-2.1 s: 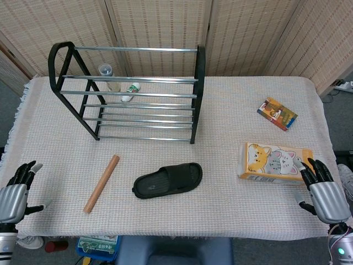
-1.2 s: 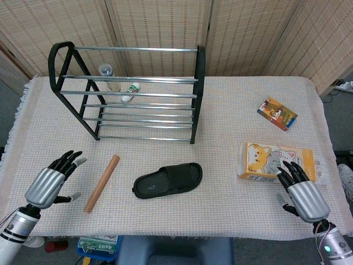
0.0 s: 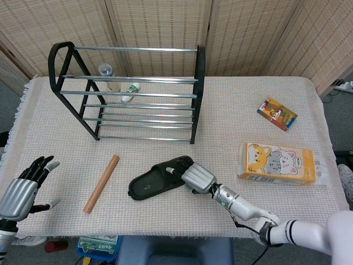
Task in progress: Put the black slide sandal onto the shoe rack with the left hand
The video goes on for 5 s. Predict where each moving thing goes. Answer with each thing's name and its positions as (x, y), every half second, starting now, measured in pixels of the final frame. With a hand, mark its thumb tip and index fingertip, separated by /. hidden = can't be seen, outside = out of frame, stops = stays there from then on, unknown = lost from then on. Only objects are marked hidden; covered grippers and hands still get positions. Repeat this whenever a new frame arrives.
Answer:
black slide sandal: (162, 178) (162, 178) (162, 178) (162, 178) (162, 178) (164, 179) (169, 182) (172, 183) (172, 183) (172, 183) (163, 184)
left robot hand: (60, 199)/(59, 163) (66, 197)/(67, 161) (90, 193)/(101, 162) (113, 198)/(131, 170) (120, 202)/(136, 176) (123, 207)/(142, 182) (130, 216)/(152, 192) (143, 212)/(167, 190) (159, 203)/(183, 182) (170, 203)/(191, 181) (166, 201)/(181, 180)
right robot hand: (186, 187)/(167, 169) (182, 177)/(165, 159) (218, 169)/(201, 148) (248, 175)/(235, 149) (252, 177)/(240, 152) (255, 178)/(244, 152) (258, 178)/(248, 151) (262, 176)/(253, 149) stops

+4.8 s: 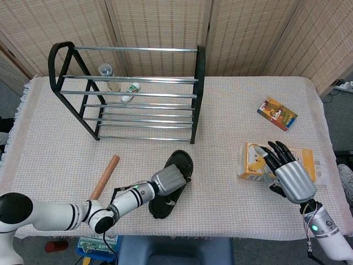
black slide sandal: (172, 183) (153, 184) (145, 183) stops
left robot hand: (174, 204)/(190, 181) (156, 198)/(170, 178) (148, 193)/(164, 174) (138, 200)/(156, 185) (136, 209)/(151, 195) (140, 213)/(153, 205) (145, 213)/(161, 203) (146, 212)/(162, 204) (148, 211)/(164, 206) (149, 211)/(164, 206) (146, 209)/(161, 203)
right robot hand: (264, 174)/(254, 147) (264, 174)/(254, 147) (264, 175)/(254, 148) (261, 178)/(252, 150) (261, 179)/(252, 152) (264, 180)/(255, 152) (266, 179)/(258, 151) (269, 179)/(261, 151) stops

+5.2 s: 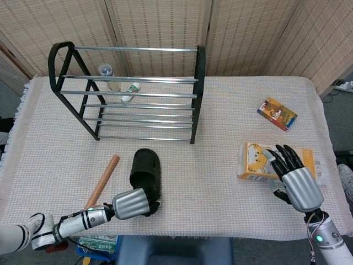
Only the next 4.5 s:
black slide sandal: (146, 182) (145, 166) (148, 147) (149, 131) (149, 125) (145, 123) stops
left robot hand: (145, 209)/(160, 203) (146, 196)/(161, 189) (151, 176)/(166, 169) (155, 157)/(168, 150) (156, 150)/(169, 142) (155, 149)/(168, 137) (149, 151)/(162, 137) (143, 156)/(157, 141) (106, 173)/(119, 148) (59, 189)/(55, 157)
right robot hand: (270, 179)/(263, 150) (272, 179)/(265, 150) (275, 179)/(269, 149) (278, 178)/(273, 148) (279, 176)/(274, 147) (279, 175)/(275, 146) (279, 176)/(274, 146) (281, 176)/(277, 147) (287, 178)/(284, 148) (288, 180)/(285, 151)

